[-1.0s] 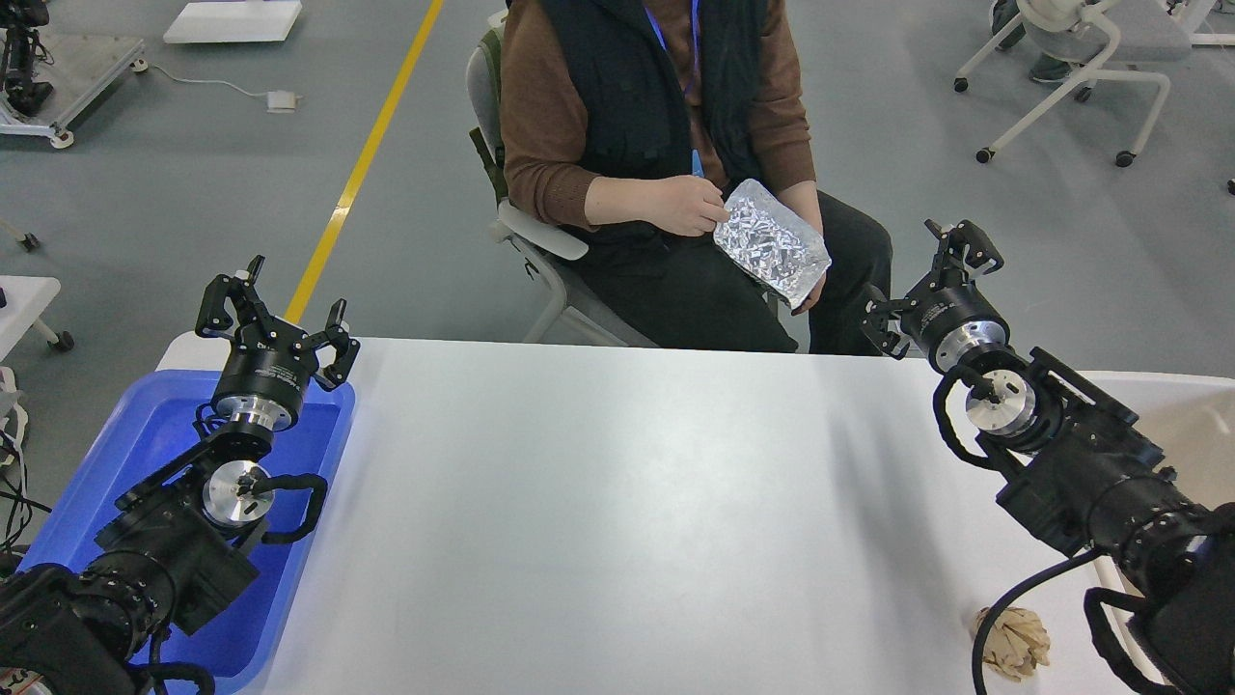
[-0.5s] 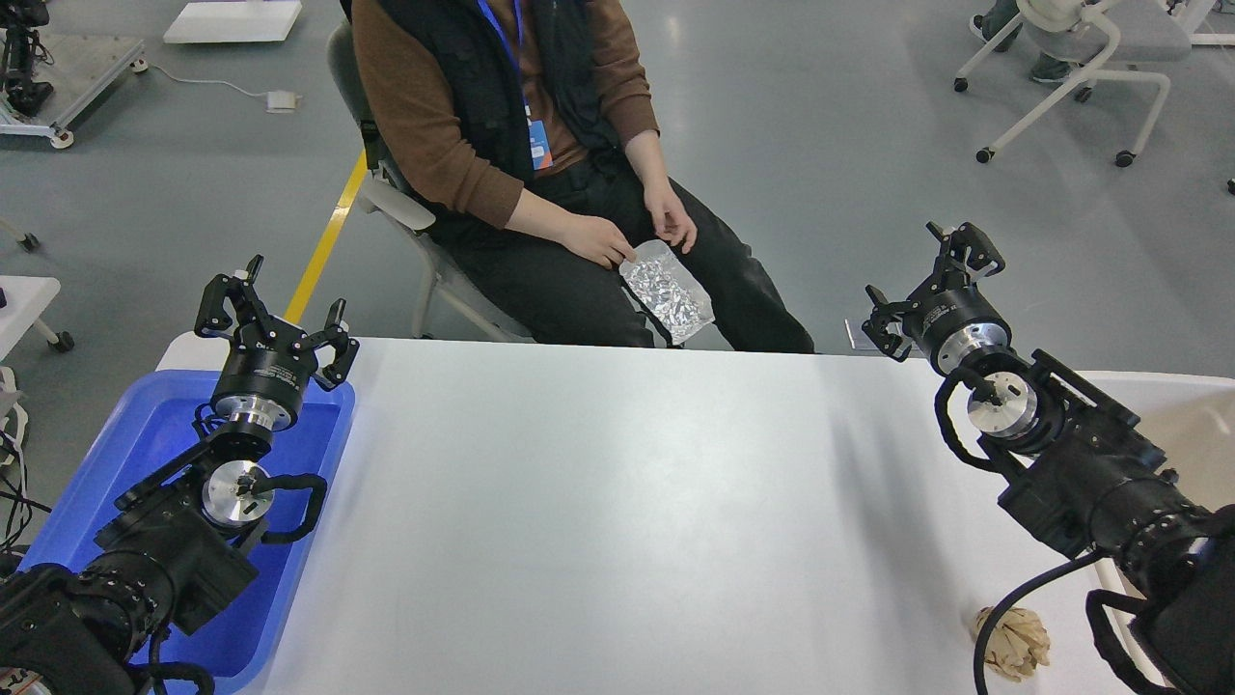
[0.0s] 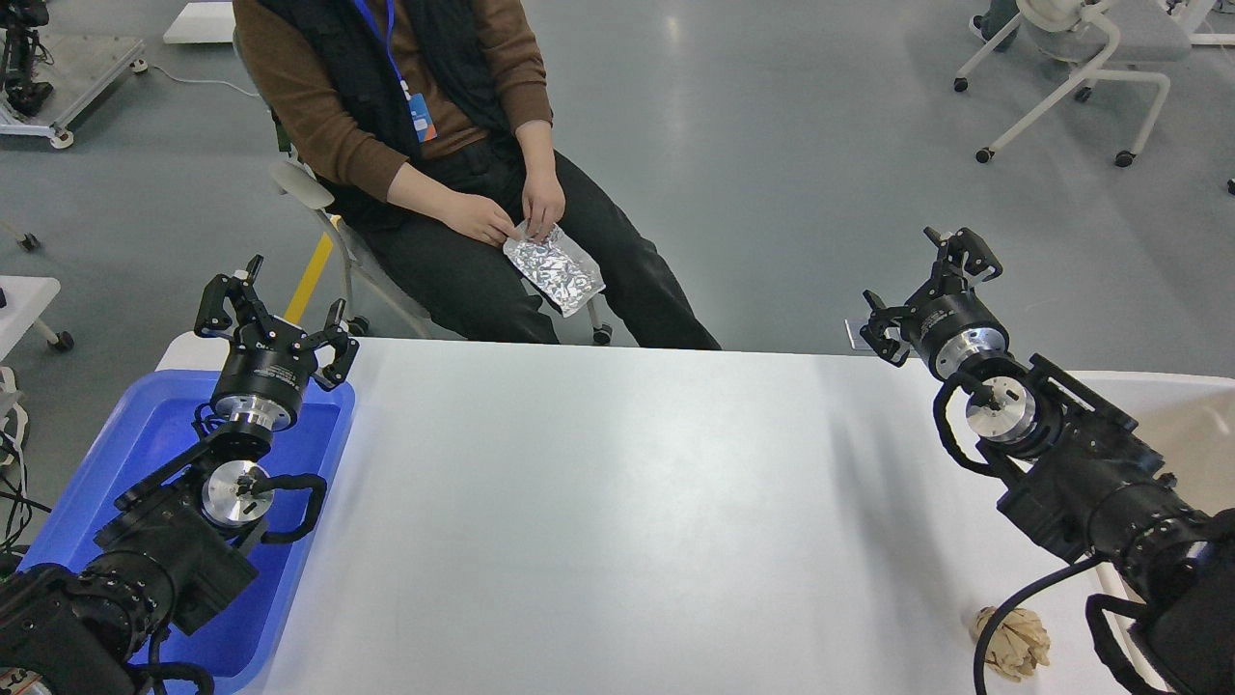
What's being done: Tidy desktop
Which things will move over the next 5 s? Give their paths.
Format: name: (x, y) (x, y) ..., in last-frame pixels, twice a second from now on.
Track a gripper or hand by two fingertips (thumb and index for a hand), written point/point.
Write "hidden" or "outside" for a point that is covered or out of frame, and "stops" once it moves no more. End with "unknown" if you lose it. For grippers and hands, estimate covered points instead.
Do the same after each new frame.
crumpled brown paper ball: (1009, 641) (1009, 641) (1009, 641) (1009, 641) (1009, 641) (1009, 641) (1009, 641) (1009, 641) (1009, 641) (1014, 613) (1029, 570)
silver foil bag: (554, 266) (456, 253) (392, 237) (350, 219) (356, 215) (353, 209) (353, 208) (353, 208) (332, 205) (320, 199) (320, 196)
hand on the left: (513, 226)/(513, 237) (410, 208)/(412, 220) (346, 193)/(342, 204) (308, 186)/(304, 199) (307, 189)/(299, 201) (301, 187)/(294, 199) (299, 187)/(293, 199) (299, 187)/(293, 199) (277, 180)/(275, 193) stops
hand on the right: (531, 220)/(536, 237) (433, 202)/(439, 218) (371, 189)/(377, 206) (331, 175)/(340, 190) (340, 169)/(350, 184) (340, 163)/(349, 180) (340, 164)/(349, 181) (340, 164)/(349, 181) (320, 157)/(329, 174) stops
robot's right gripper: (941, 234)/(883, 289) (937, 230)/(882, 289) (982, 229)/(945, 300) (1055, 252)/(1023, 326) (1051, 339)/(1062, 403) (1003, 501)/(1061, 520) (980, 572)/(1041, 572) (960, 588)/(1020, 583) (958, 604)/(997, 597) (979, 615)/(979, 615) (991, 577)/(991, 577)

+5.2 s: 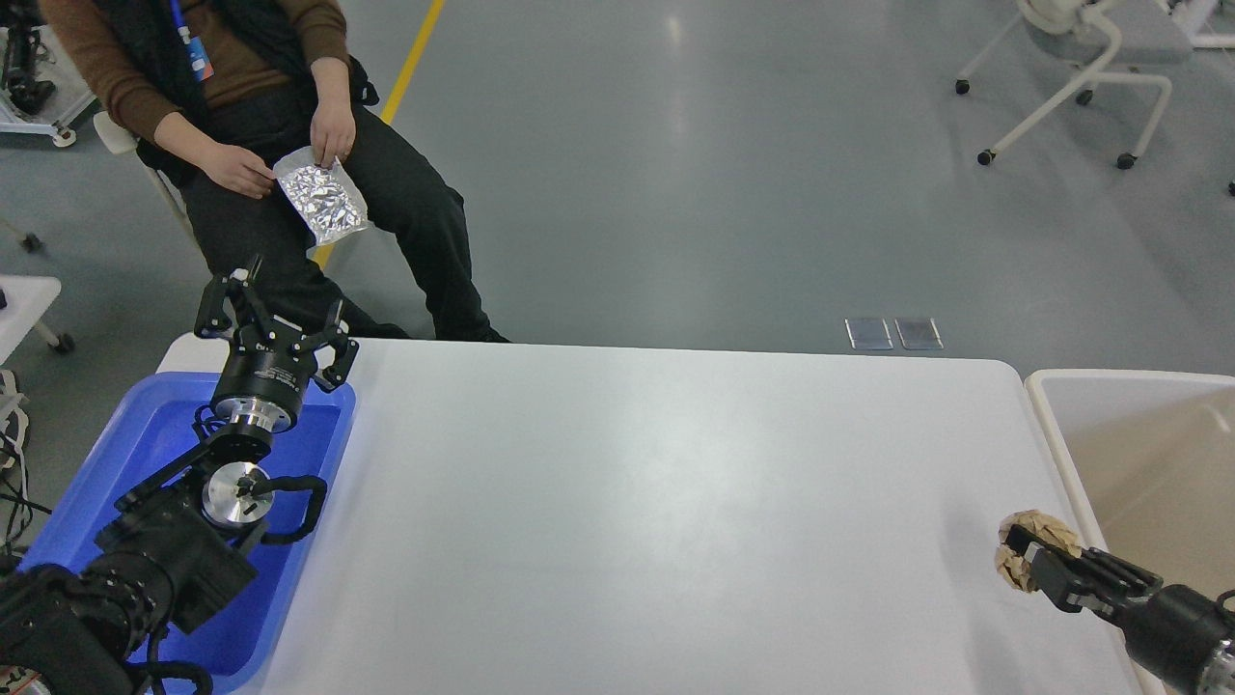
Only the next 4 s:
crumpled brown paper ball: (1036, 550) (1153, 398) (1222, 347) (1216, 415) (1210, 503) (1170, 557) hidden hidden hidden
silver foil bag: (320, 195) (367, 207) (407, 213) (424, 214) (406, 211) (373, 203) (345, 192) (288, 200) (211, 210)
hand on the left: (274, 174)/(270, 187) (319, 185)/(314, 198) (359, 190)/(354, 204) (376, 193)/(369, 206) (356, 193)/(348, 205) (324, 185)/(315, 198) (294, 176)/(285, 189) (236, 168)/(230, 181) (174, 163)/(172, 176)
hand on the right: (316, 151)/(326, 168) (359, 163)/(367, 181) (399, 170)/(406, 188) (416, 172)/(424, 189) (399, 170)/(407, 187) (366, 162)/(374, 179) (337, 151)/(345, 169) (279, 157)/(288, 174) (212, 166)/(220, 183)
robot's right gripper: (1010, 526)/(1010, 526) (1123, 350)/(1123, 350) outside outside outside outside outside/(1227, 574) (1223, 391)/(1165, 452) (1066, 202)/(995, 259)

